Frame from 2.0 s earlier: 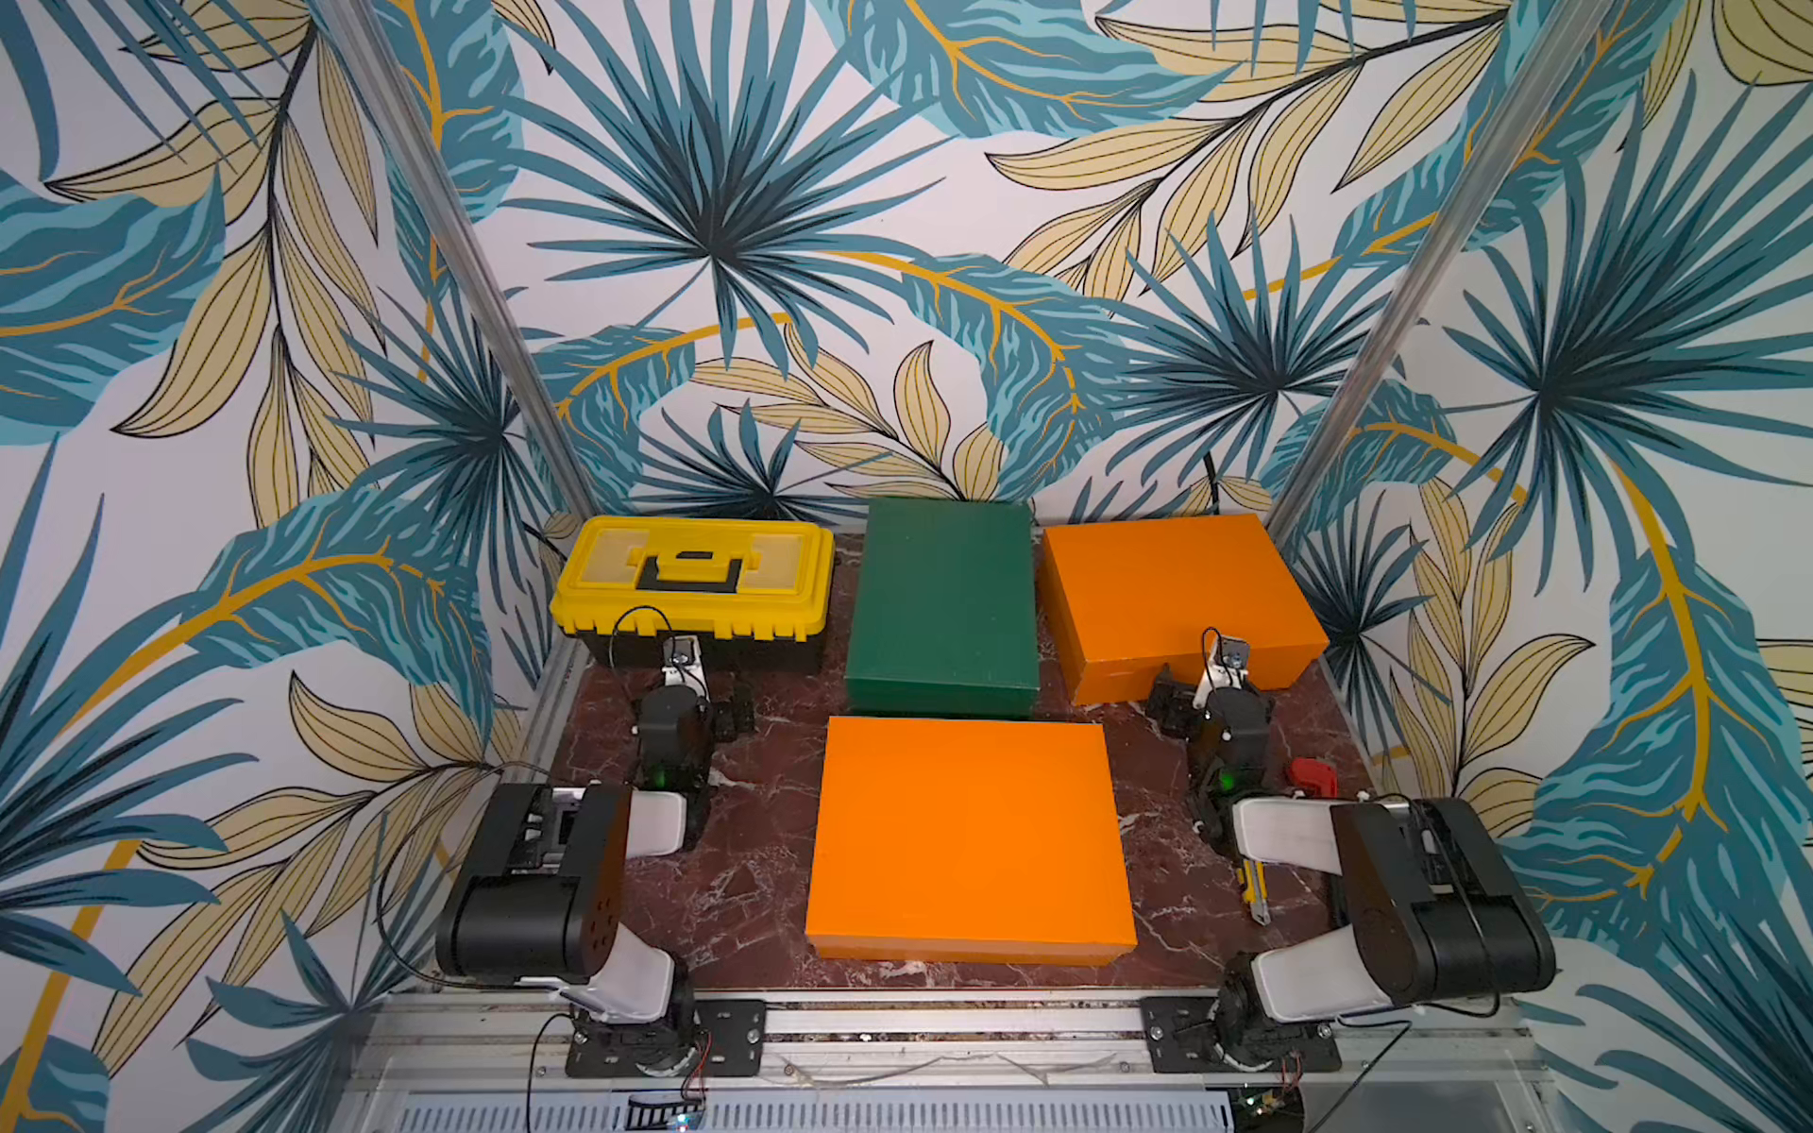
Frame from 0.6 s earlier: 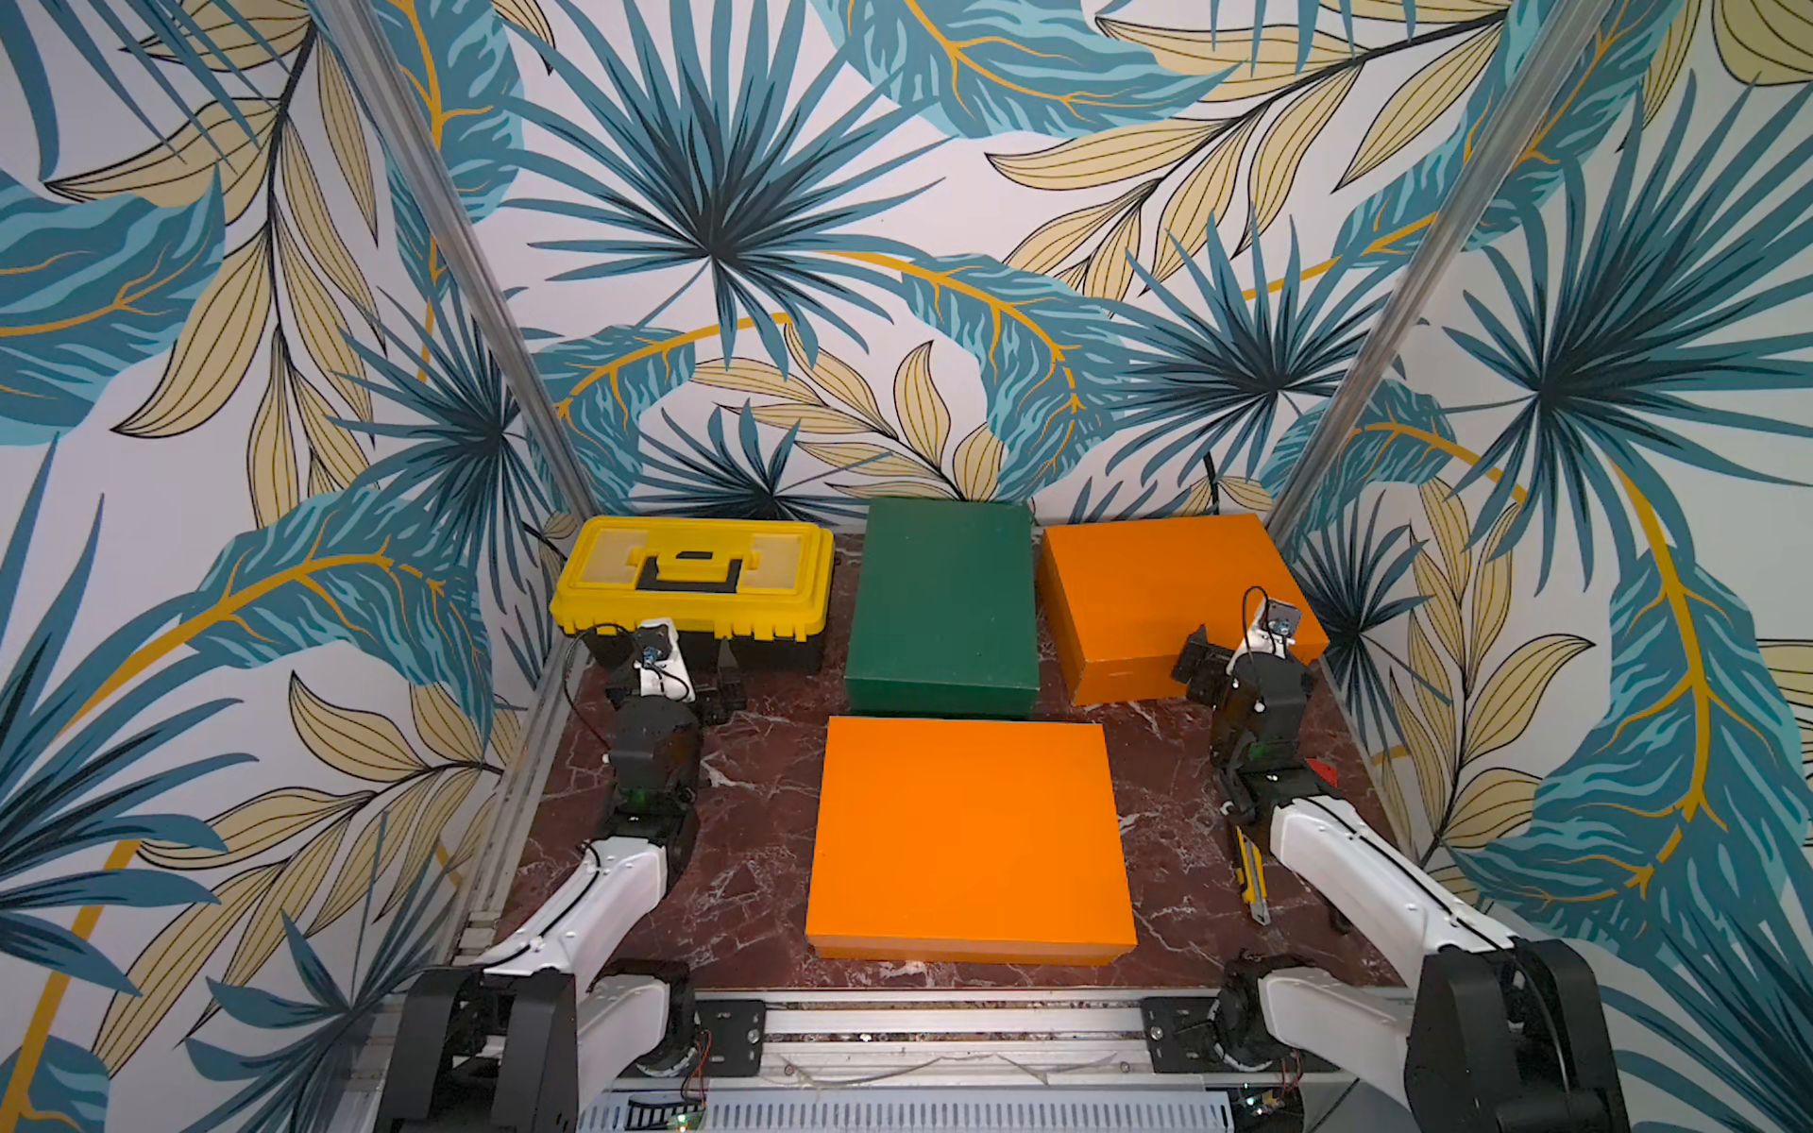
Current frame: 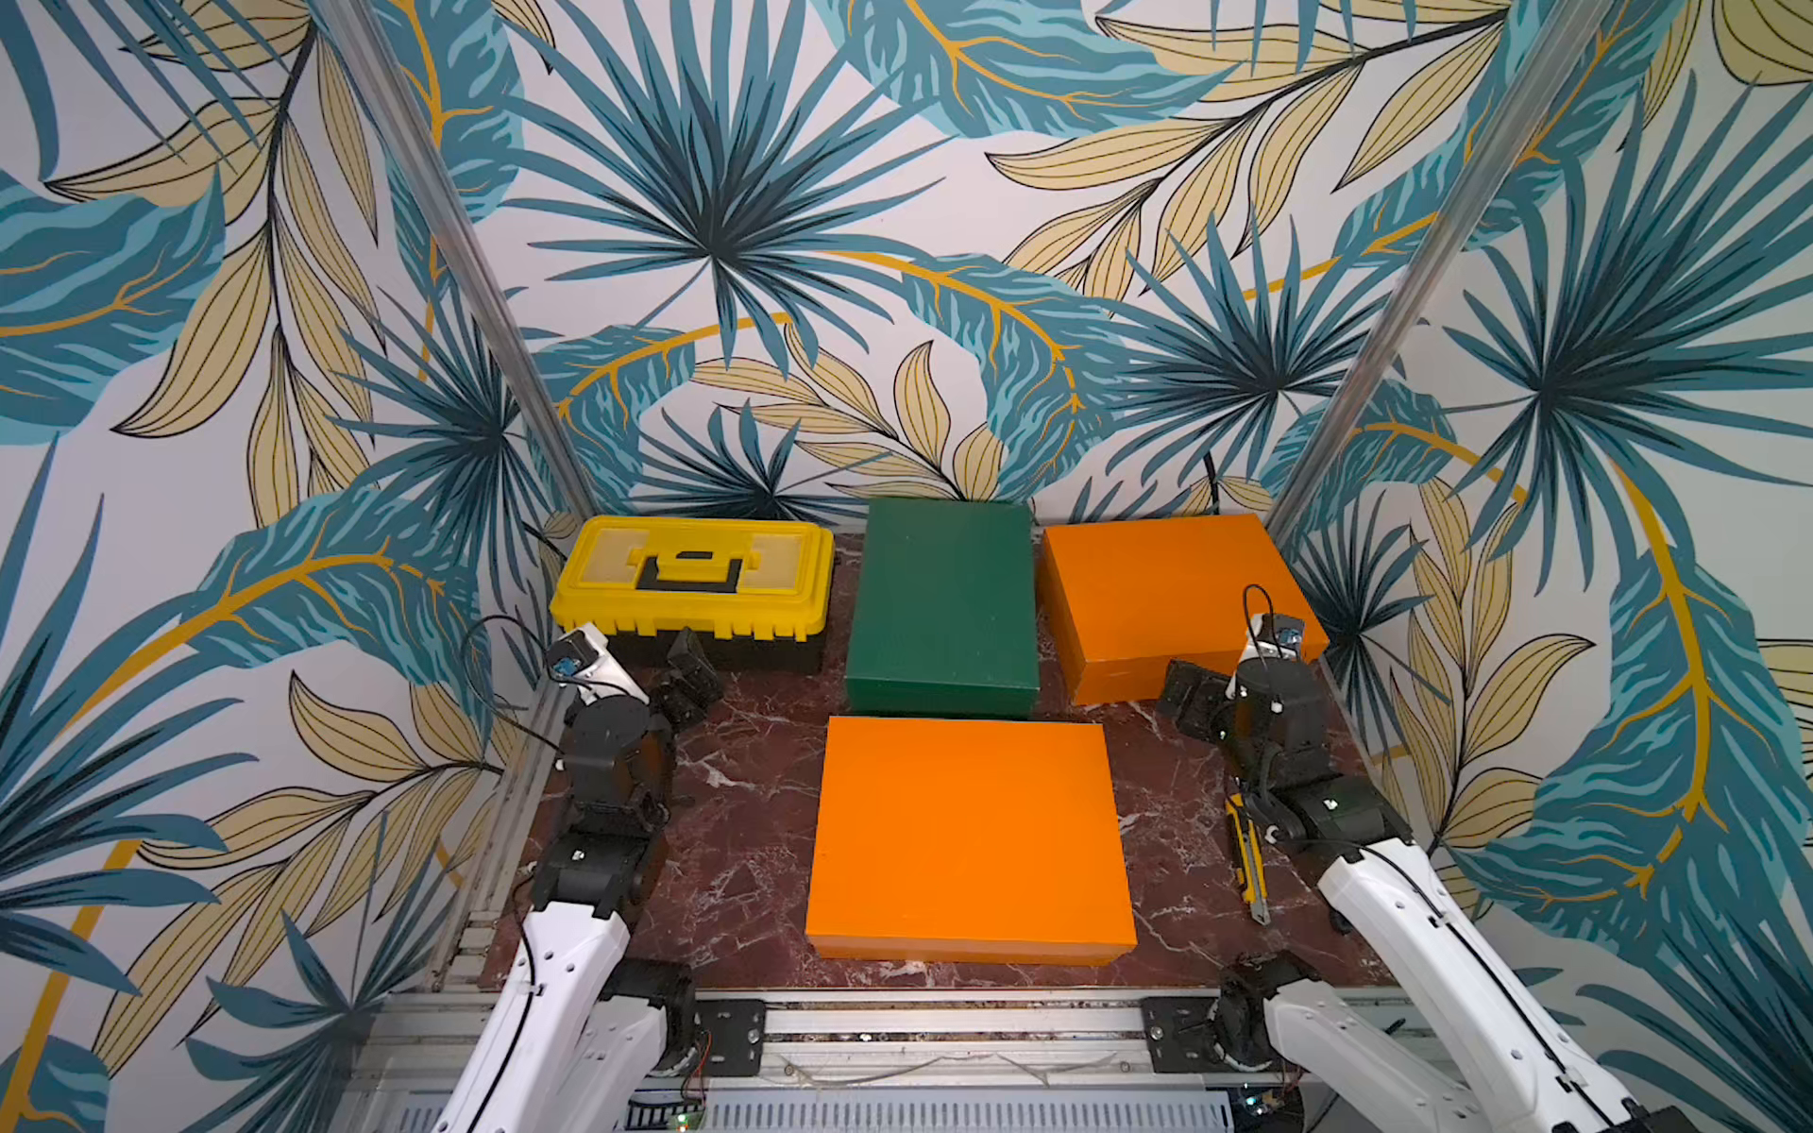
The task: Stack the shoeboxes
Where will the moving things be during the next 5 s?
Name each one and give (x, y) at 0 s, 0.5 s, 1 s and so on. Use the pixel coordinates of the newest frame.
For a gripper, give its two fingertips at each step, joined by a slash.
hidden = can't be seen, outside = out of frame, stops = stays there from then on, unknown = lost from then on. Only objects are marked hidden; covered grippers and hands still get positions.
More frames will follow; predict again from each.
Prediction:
large orange shoebox: (969, 841) (969, 841) (969, 841) (969, 841) (976, 836) (983, 830) (986, 836) (986, 796) (983, 715) (980, 634) (980, 592)
robot's left gripper: (615, 671)/(686, 633) (656, 678)/(721, 641) (757, 718)/(811, 687) (812, 785)/(869, 757) (840, 800)/(893, 774) (847, 785)/(901, 760) (843, 789)/(896, 762) (832, 754)/(887, 727) (821, 660)/(891, 637) (837, 579)/(903, 559) (856, 520)/(913, 496)
robot's right gripper: (1175, 662)/(1252, 686) (1123, 721)/(1183, 742) (1099, 774)/(1147, 798) (1081, 772)/(1124, 795) (1073, 765)/(1107, 786) (1080, 758)/(1108, 777) (1086, 756)/(1114, 774) (1093, 719)/(1121, 735) (1094, 627)/(1124, 641) (1082, 563)/(1112, 576) (1068, 524)/(1106, 546)

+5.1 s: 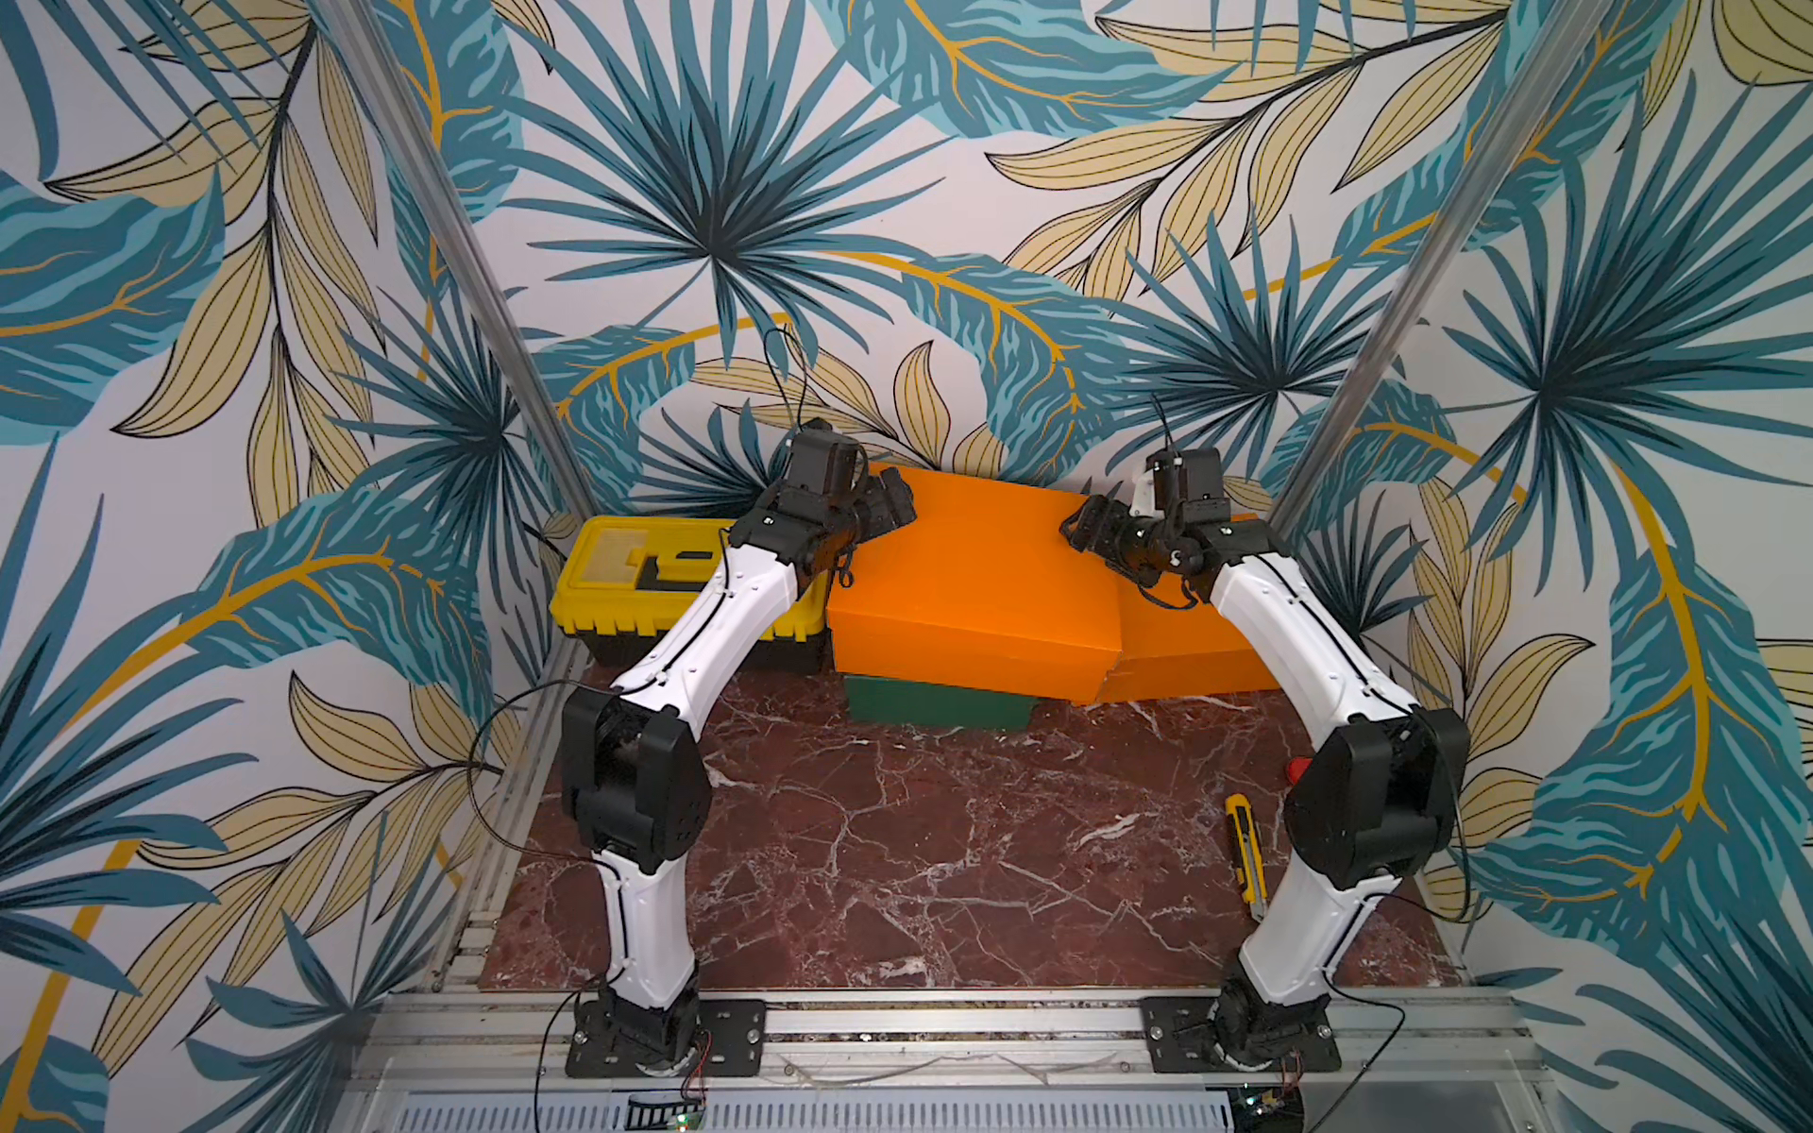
robot's left gripper: (856, 517)/(913, 493) (843, 501)/(906, 477) (881, 480)/(904, 473) (915, 493)/(925, 491) (915, 528)/(922, 526) (897, 506)/(943, 498) (877, 410)/(949, 414) (873, 429)/(936, 436) (882, 435)/(938, 438) (888, 459)/(941, 460) (886, 462)/(934, 461)
robot's right gripper: (1064, 523)/(1107, 547) (1086, 526)/(1136, 553) (1102, 602)/(1103, 602) (1056, 717)/(1057, 717) (1069, 719)/(1069, 719) (1078, 708)/(1078, 708) (1096, 684)/(1096, 685) (1121, 672)/(1122, 672) (1130, 653)/(1131, 653) (1130, 633)/(1130, 633) (1153, 662)/(1153, 662)

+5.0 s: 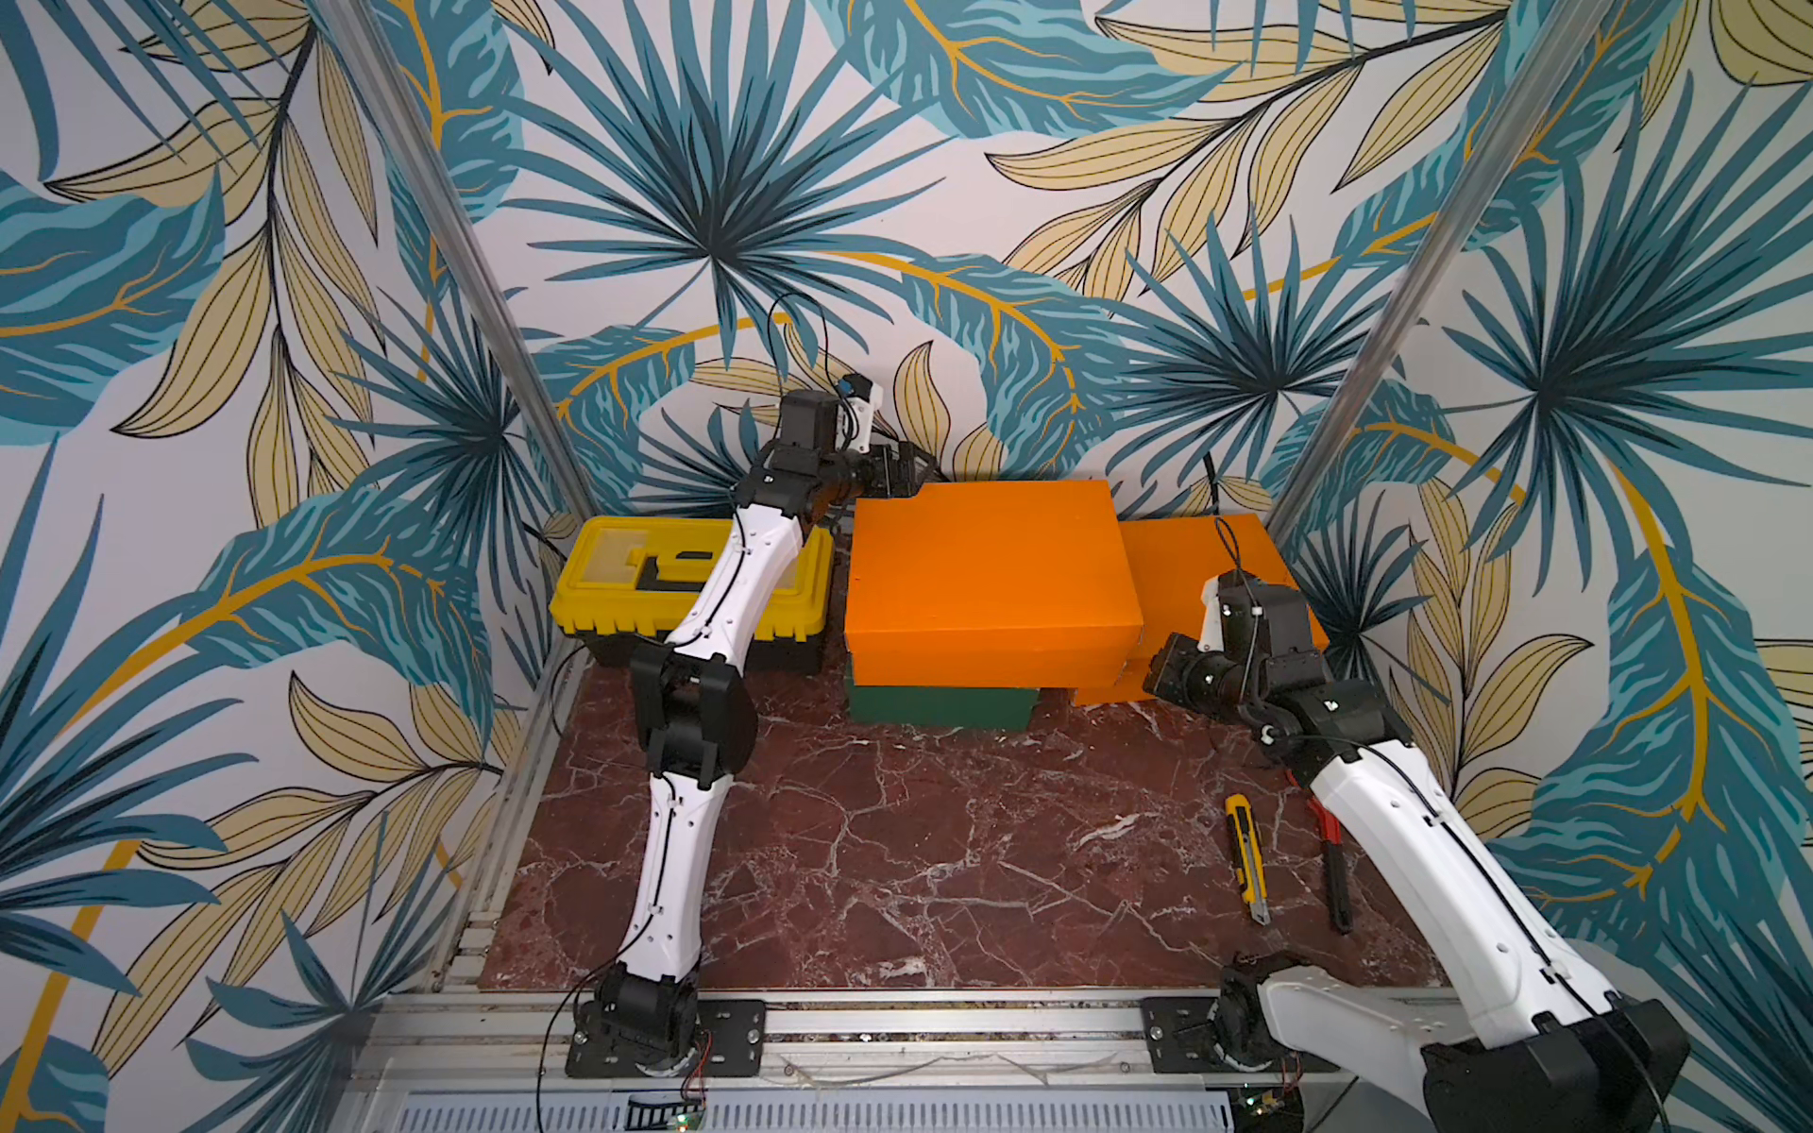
large orange shoebox: (992, 586) (992, 586) (989, 578) (988, 569) (982, 563) (974, 558) (973, 558) (972, 557) (967, 556) (954, 564) (952, 564)
robot's left gripper: (886, 461)/(935, 461) (874, 454)/(928, 454) (870, 446)/(924, 446) (872, 469)/(919, 465) (855, 496)/(902, 484) (865, 543)/(911, 529) (856, 539)/(903, 524) (849, 519)/(899, 502) (871, 540)/(921, 522) (849, 560)/(903, 541) (806, 570)/(866, 550)
robot's right gripper: (1153, 658)/(1154, 659) (1107, 686)/(1108, 687) (1089, 660)/(1090, 661) (1099, 630)/(1100, 630) (1106, 608)/(1107, 609) (1072, 568)/(1073, 569) (1075, 585)/(1076, 586) (1091, 562)/(1092, 562) (1066, 552)/(1068, 553) (1056, 566)/(1058, 566) (1089, 598)/(1091, 600)

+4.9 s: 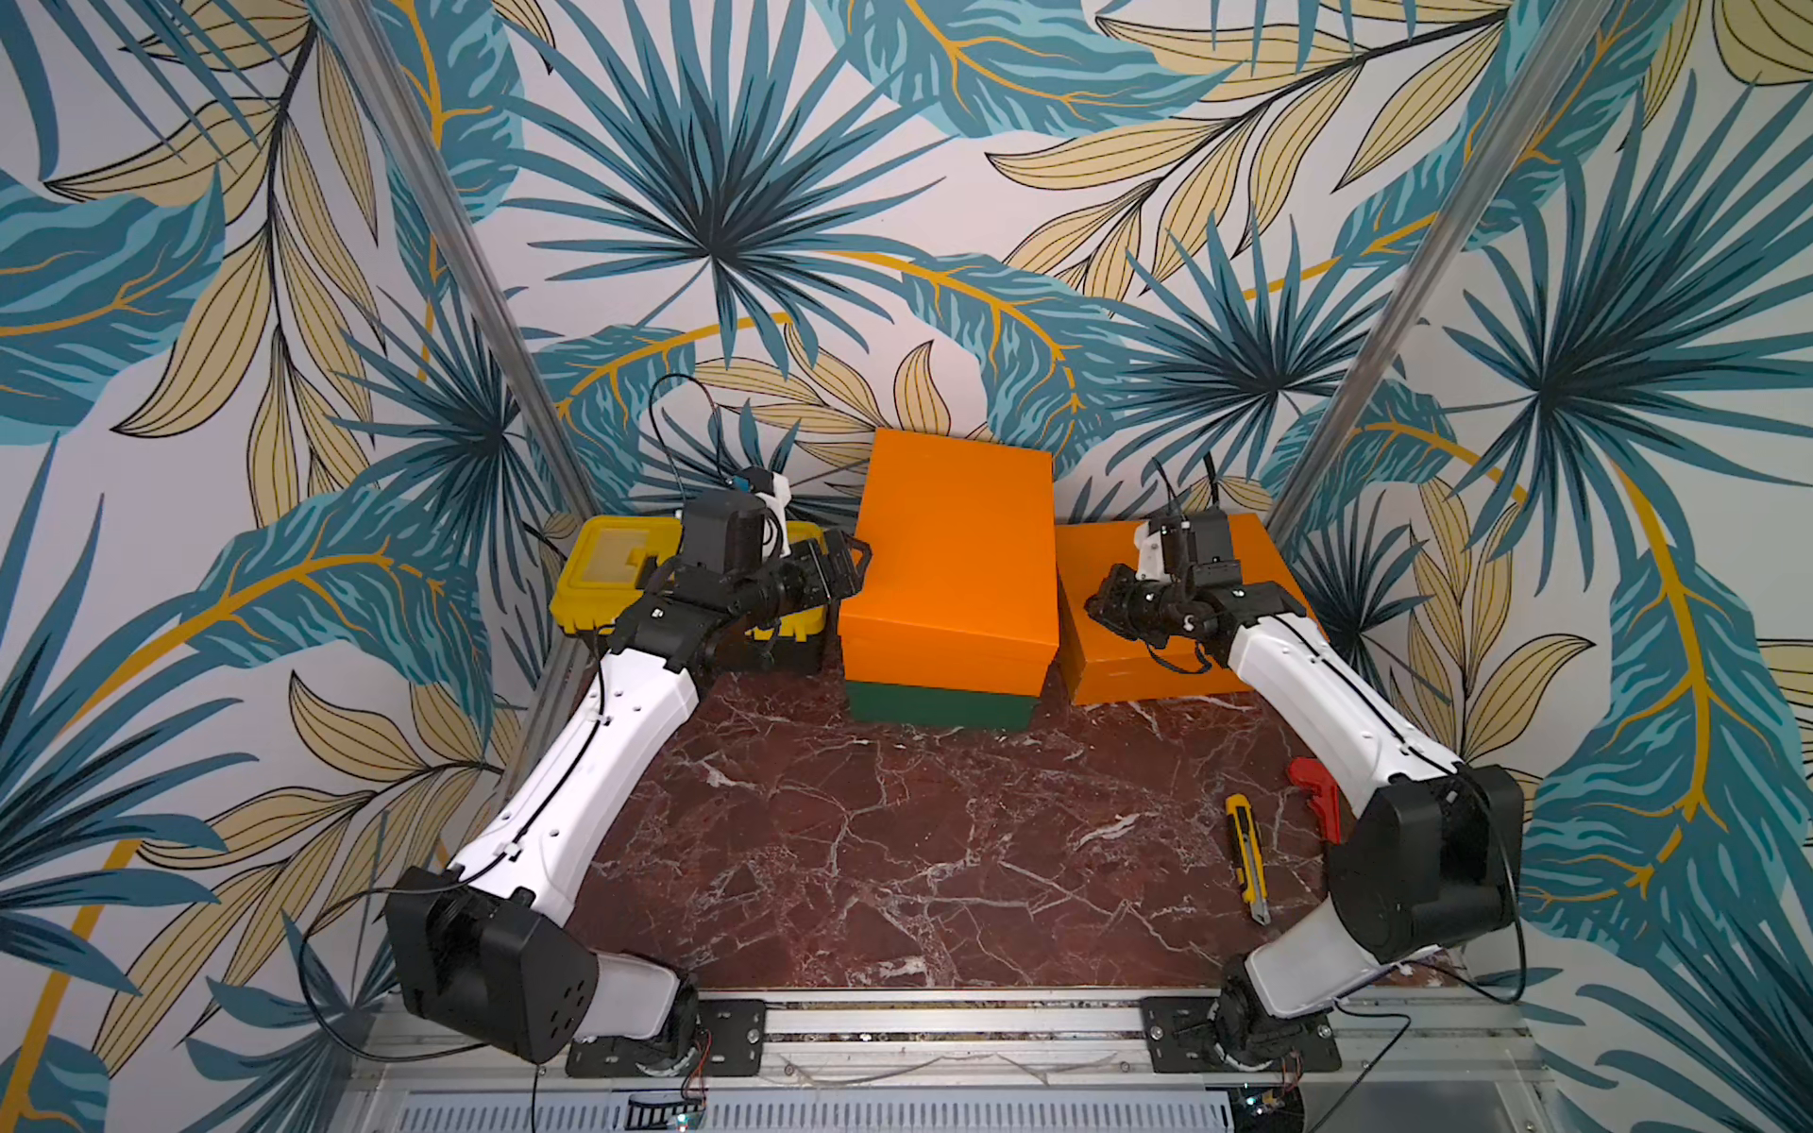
robot's left gripper: (809, 570)/(868, 551) (834, 541)/(883, 527) (878, 470)/(903, 464) (879, 504)/(897, 499) (866, 500)/(893, 493) (791, 556)/(848, 547) (781, 671)/(829, 655) (812, 693)/(819, 690) (828, 687)/(833, 684) (839, 677)/(845, 674) (853, 697)/(859, 695)
robot's right gripper: (1088, 599)/(1090, 600) (1082, 573)/(1085, 575) (1031, 518)/(1035, 520) (1023, 528)/(1026, 529) (1038, 540)/(1042, 541) (1091, 604)/(1097, 606) (1082, 672)/(1086, 674) (1060, 670)/(1060, 670) (1037, 666)/(1037, 666) (1033, 665)/(1033, 665) (1048, 685)/(1048, 686)

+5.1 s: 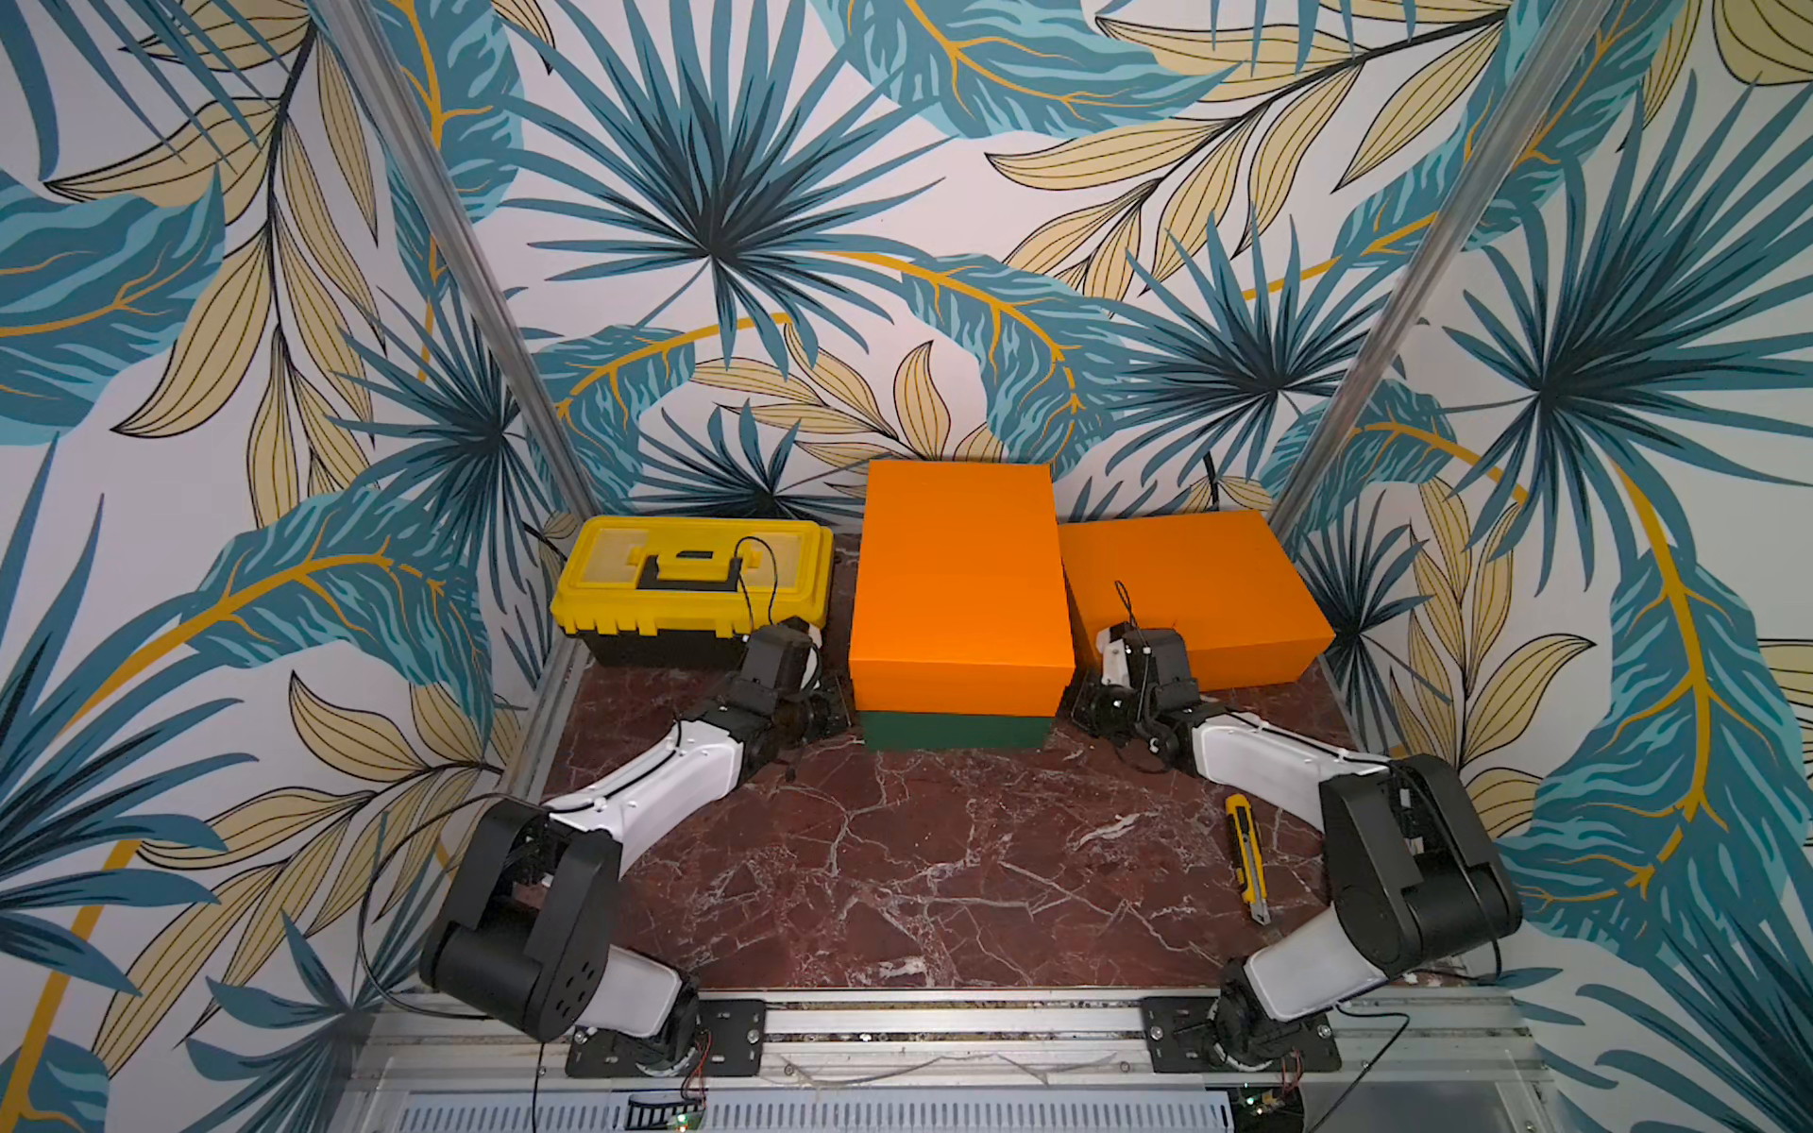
robot's left gripper: (852, 706)/(858, 704) (831, 730)/(840, 727) (830, 682)/(841, 679) (843, 667)/(853, 663) (844, 671)/(855, 667) (842, 682)/(857, 677) (820, 686)/(838, 680) (813, 584)/(830, 579) (868, 584)/(884, 581) (871, 587)/(887, 583) (848, 567)/(866, 563)
robot's right gripper: (1050, 694)/(1050, 695) (1071, 721)/(1072, 721) (1071, 678)/(1071, 678) (1065, 664)/(1066, 664) (1065, 653)/(1066, 653) (1067, 658)/(1068, 659) (1068, 674)/(1069, 674) (1100, 651)/(1100, 651) (1037, 602)/(1037, 602) (1034, 608)/(1034, 608) (1083, 618)/(1083, 619)

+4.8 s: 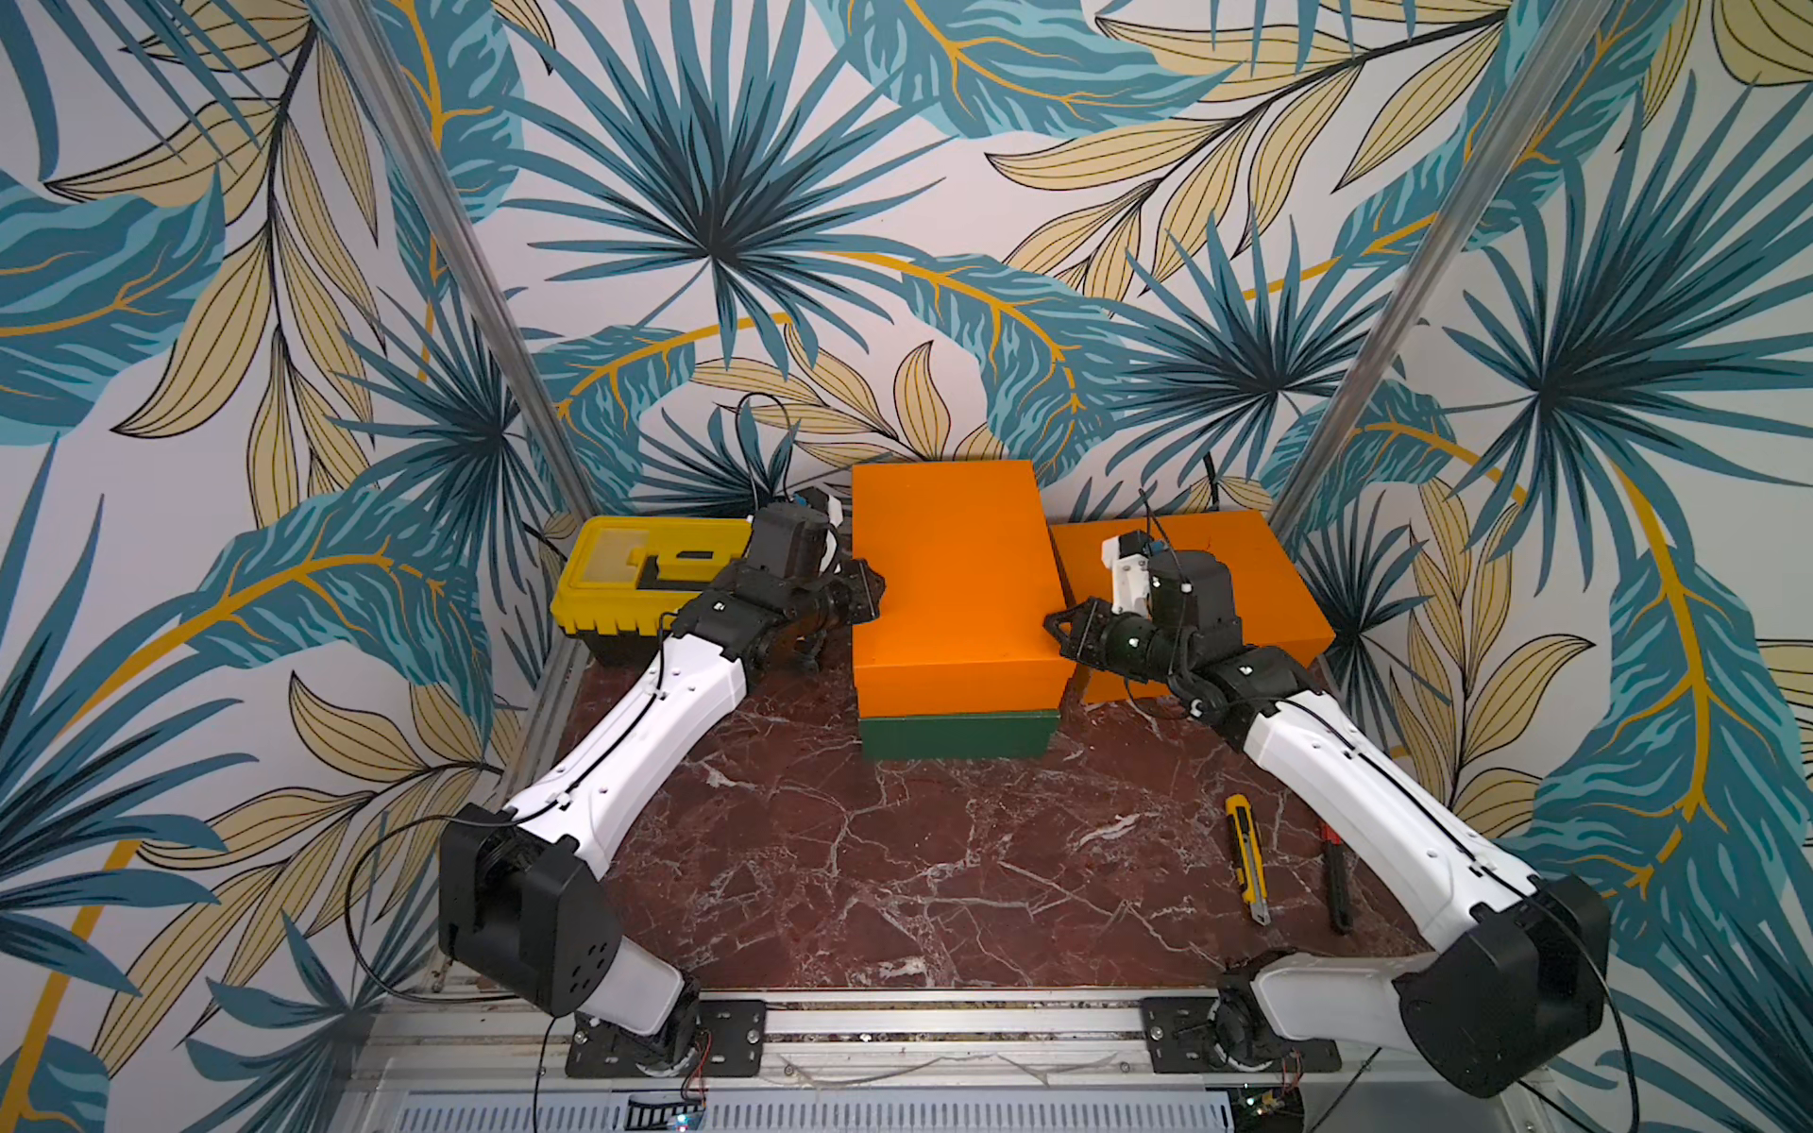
robot's left gripper: (868, 586)/(883, 583) (813, 555)/(834, 551) (752, 610)/(785, 604) (760, 617)/(807, 611) (800, 592)/(848, 587) (776, 591)/(853, 579) (815, 596)/(879, 578) (831, 603)/(895, 585) (829, 597)/(895, 581) (795, 581)/(868, 569) (823, 598)/(900, 596)
robot's right gripper: (1047, 617)/(1047, 618) (1116, 646)/(1117, 646) (1088, 693)/(1088, 693) (1038, 684)/(1039, 684) (1038, 685)/(1038, 685) (1042, 654)/(1042, 654) (1041, 650)/(1042, 650) (1041, 651)/(1041, 651) (1051, 648)/(1051, 648) (1130, 623)/(1130, 623) (1118, 620)/(1119, 620)

